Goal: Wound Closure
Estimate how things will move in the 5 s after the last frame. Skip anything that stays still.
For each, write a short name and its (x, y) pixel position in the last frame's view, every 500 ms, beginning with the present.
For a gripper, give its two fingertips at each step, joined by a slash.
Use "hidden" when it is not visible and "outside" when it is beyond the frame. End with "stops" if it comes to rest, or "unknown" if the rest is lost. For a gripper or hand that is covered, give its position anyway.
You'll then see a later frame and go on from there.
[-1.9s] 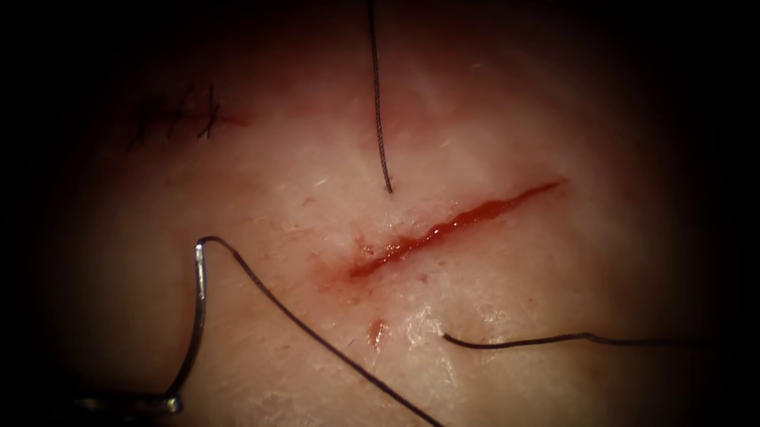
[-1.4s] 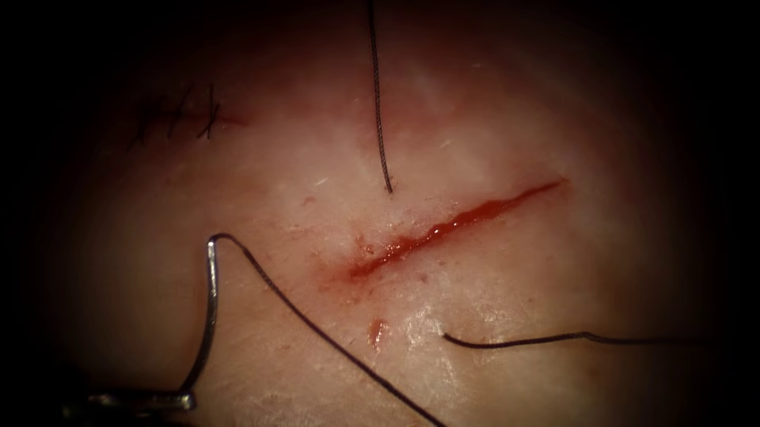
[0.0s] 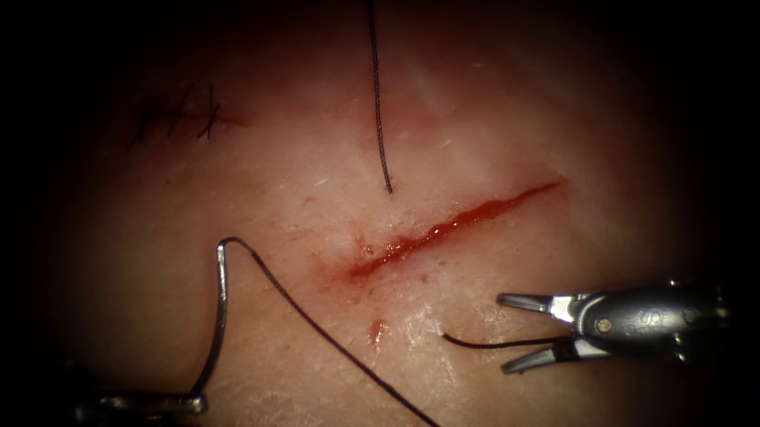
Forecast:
black suture thread: (465, 344) (465, 343) (465, 343) (468, 348) (468, 361) (471, 368) (479, 366) (487, 363) stops
right gripper: (498, 299)/(502, 369) (471, 316)/(474, 361) (445, 332)/(445, 354) (445, 351)/(446, 364) (462, 379)/(464, 392) (484, 401)/(486, 414) (517, 409)/(520, 422) (559, 413)/(563, 425) (593, 418)/(596, 425) outside outside

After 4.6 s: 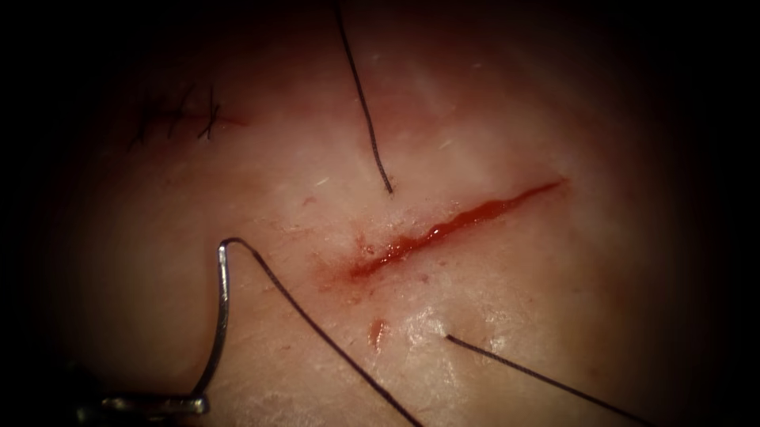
black suture thread: (494, 358) (492, 365) (490, 365) (488, 364) (487, 364) (487, 364) (487, 365) (484, 372) (484, 361) (488, 364) (493, 361)
right gripper: outside outside outside outside outside (530, 237)/(534, 313) (498, 270)/(502, 343) (466, 301)/(470, 373) (432, 344)/(432, 357) (472, 367)/(473, 381) (526, 386)/(528, 401)

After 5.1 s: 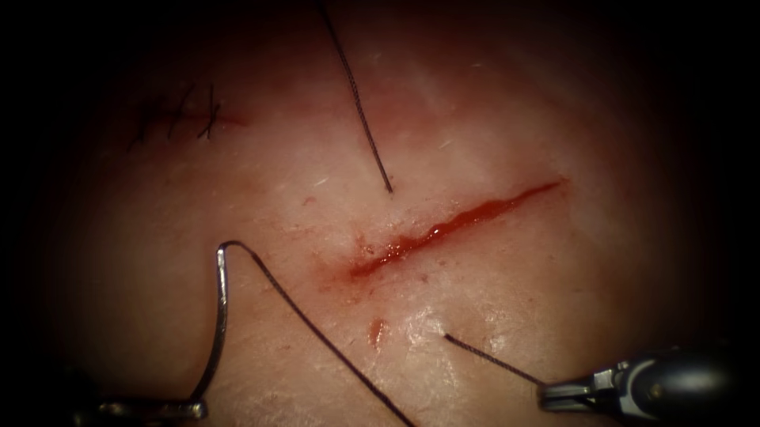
right gripper: (538, 390)/(539, 404) (578, 403)/(581, 418) (626, 414)/(630, 423) (664, 414)/(669, 425) outside (573, 209)/(585, 283) (486, 274)/(490, 339) (473, 315)/(476, 354) (461, 356)/(462, 369) (534, 379)/(536, 391) (582, 389)/(584, 401)

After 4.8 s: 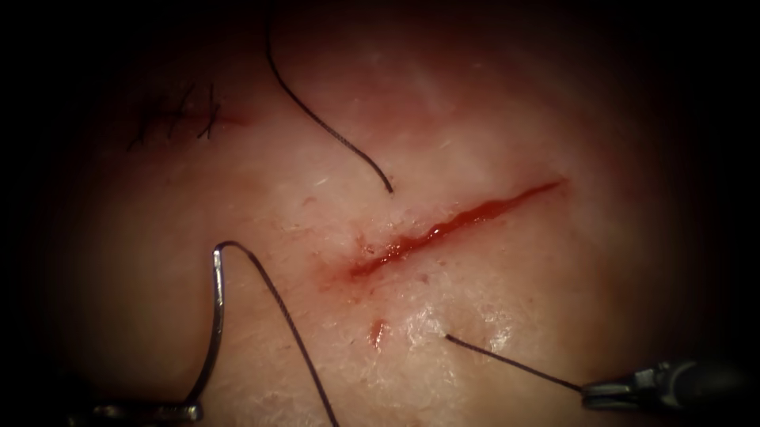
curved suture needle: (216, 330) (215, 330) (215, 330) (214, 330) (214, 329) (214, 326) (212, 326) (215, 321) (221, 312) (220, 294) (218, 273)
black suture thread: (494, 356) (494, 355) (494, 354) (494, 355) (494, 357) (494, 359) (494, 359) (494, 359) (494, 359) (491, 367) (488, 378)
left gripper: (198, 408)/(201, 418) (198, 408)/(200, 418) (197, 408)/(199, 418) (196, 408)/(198, 418) (196, 408)/(198, 417) (195, 405)/(197, 414) (194, 404)/(196, 413) (198, 398)/(200, 408) (204, 388)/(206, 397) (205, 367)/(209, 386) (205, 344)/(210, 376)
right gripper: (582, 389)/(584, 401) outside outside outside outside outside (654, 142)/(664, 216) (596, 183)/(604, 256) (498, 250)/(503, 322) (470, 278)/(476, 350) (458, 296)/(467, 368)

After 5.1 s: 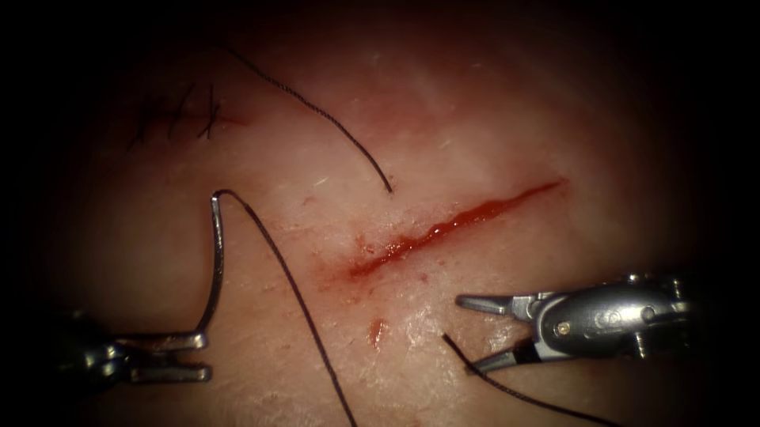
curved suture needle: (217, 269) (217, 274) (216, 278) (214, 278) (215, 277) (217, 276) (218, 276) (213, 275) (169, 253) (106, 217) (70, 240)
black suture thread: (487, 380) (488, 370) (490, 359) (494, 345) (494, 350) (494, 353) (494, 356) (494, 361) (494, 361) (472, 351) (418, 378)
left gripper: (205, 339)/(210, 374) (205, 344)/(210, 378) (204, 349)/(208, 382) (202, 349)/(205, 383) (203, 347)/(207, 382) (205, 346)/(210, 381) (207, 348)/(212, 382) (202, 346)/(207, 380) (155, 319)/(160, 354) (102, 266)/(108, 299) (92, 269)/(99, 302)
right gripper: (456, 300)/(465, 371) (443, 326)/(449, 365) (442, 347)/(444, 361) (484, 346)/(487, 362) (510, 363)/(512, 378) (531, 377)/(534, 391) (563, 330)/(566, 374) (595, 279)/(599, 350) (604, 263)/(606, 333) (598, 263)/(598, 334) (595, 267)/(595, 337)

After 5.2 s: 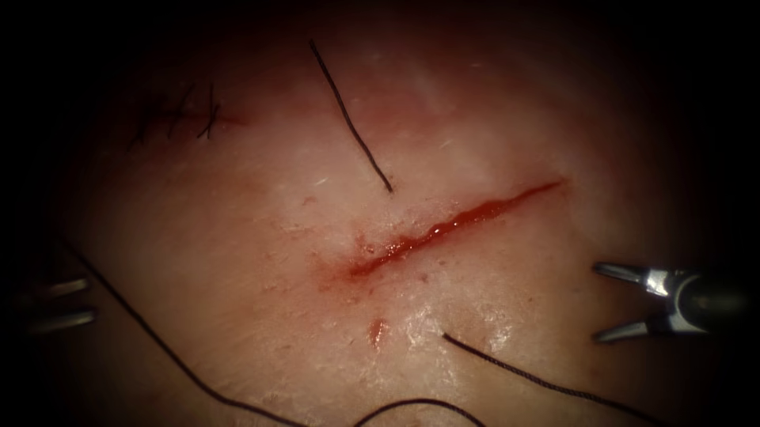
curved suture needle: (53, 261) (115, 272) (146, 292) (142, 292) (141, 292) (141, 292) (141, 292) (138, 294) (135, 296) hidden hidden
black suture thread: (392, 401) (366, 372) (359, 372) (352, 373) (350, 374) (350, 374) (350, 374) (347, 375) (344, 377) (346, 376) (351, 372)
left gripper: (88, 282)/(95, 314) (166, 292)/(169, 319) (166, 281)/(172, 342) (111, 290)/(111, 368) (178, 295)/(180, 367) (410, 303)/(420, 380) (559, 353)/(566, 398) (586, 381)/(590, 419) (605, 395)/(611, 425) (600, 383)/(608, 409) (583, 359)/(589, 379)
right gripper: (595, 268)/(594, 338) (586, 274)/(585, 345) (583, 278)/(582, 348) (582, 278)/(581, 349) (591, 268)/(591, 339) (628, 216)/(628, 292) (636, 182)/(631, 258) (634, 184)/(627, 260) (624, 194)/(618, 270) stops

